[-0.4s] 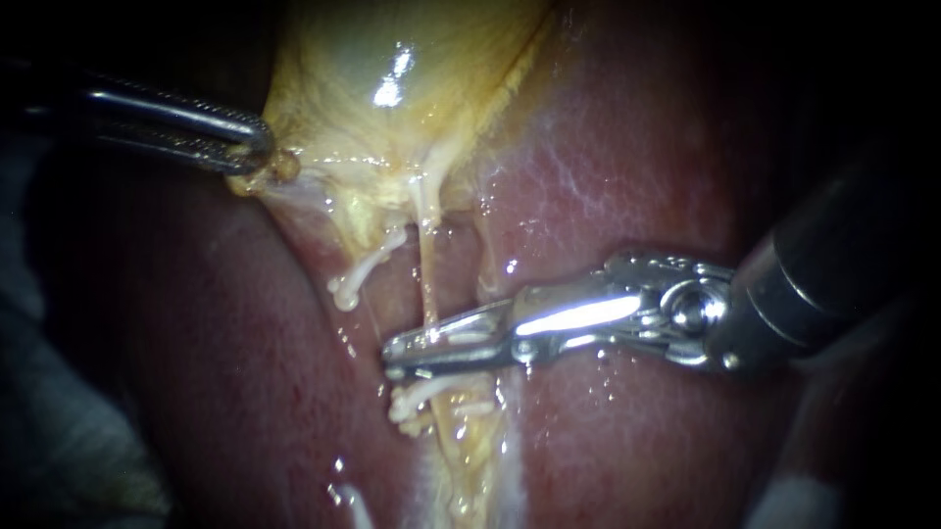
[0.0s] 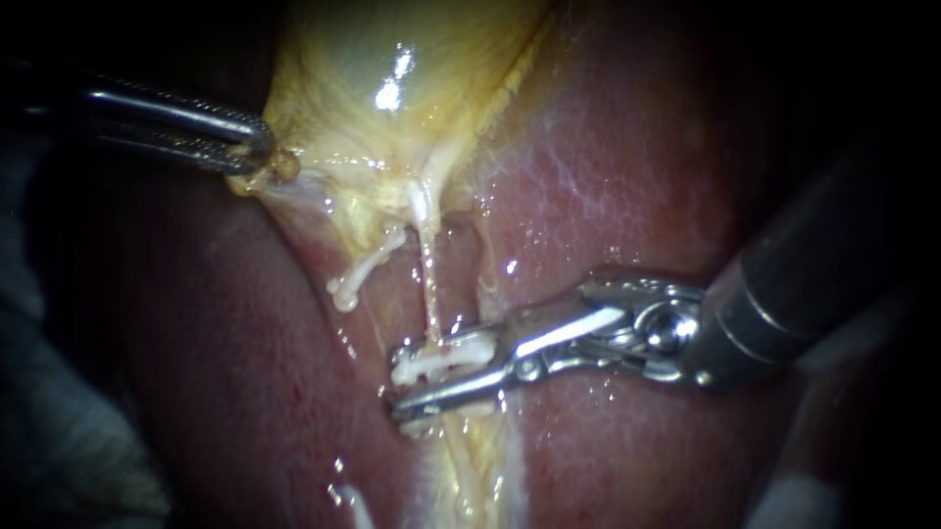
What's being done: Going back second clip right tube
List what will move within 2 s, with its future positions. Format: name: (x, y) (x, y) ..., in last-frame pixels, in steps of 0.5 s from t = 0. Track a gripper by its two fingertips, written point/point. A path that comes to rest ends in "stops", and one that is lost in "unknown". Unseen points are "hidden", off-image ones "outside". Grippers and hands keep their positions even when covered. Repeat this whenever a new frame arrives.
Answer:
right gripper: (397, 354)/(394, 413) (425, 314)/(412, 379) (476, 293)/(469, 370) (528, 272)/(527, 360) (559, 259)/(562, 354)

